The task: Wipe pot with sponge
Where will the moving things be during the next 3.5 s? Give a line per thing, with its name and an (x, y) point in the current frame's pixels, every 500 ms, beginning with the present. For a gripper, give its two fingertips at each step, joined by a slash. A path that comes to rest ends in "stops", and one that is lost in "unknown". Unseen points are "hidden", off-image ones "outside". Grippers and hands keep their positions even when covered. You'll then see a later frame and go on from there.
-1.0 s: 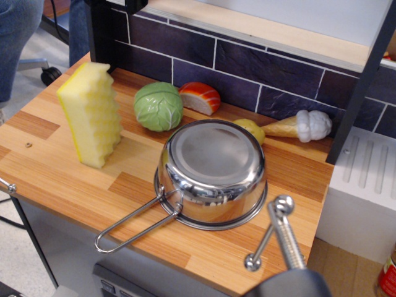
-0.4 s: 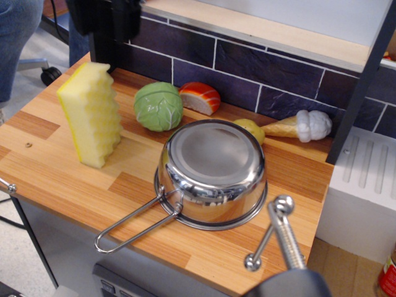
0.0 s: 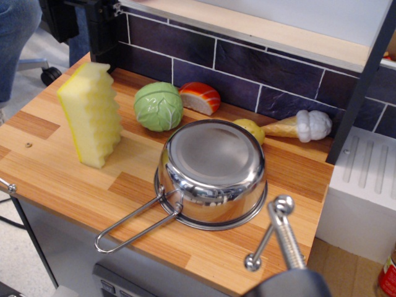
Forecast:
yellow sponge: (92, 114) (92, 114) (96, 116) (117, 103) (170, 86) (192, 119) (229, 128) (283, 133)
steel pot with handle: (209, 176) (209, 176) (209, 176) (209, 176) (209, 176) (209, 176) (211, 177) (225, 183)
black robot gripper: (63, 41)/(102, 54) (58, 79)/(97, 94) (71, 96)/(105, 111) (95, 80)/(119, 88) (152, 57)/(171, 63) (192, 98)/(210, 106) (245, 113)/(264, 121) (290, 109)/(311, 115)

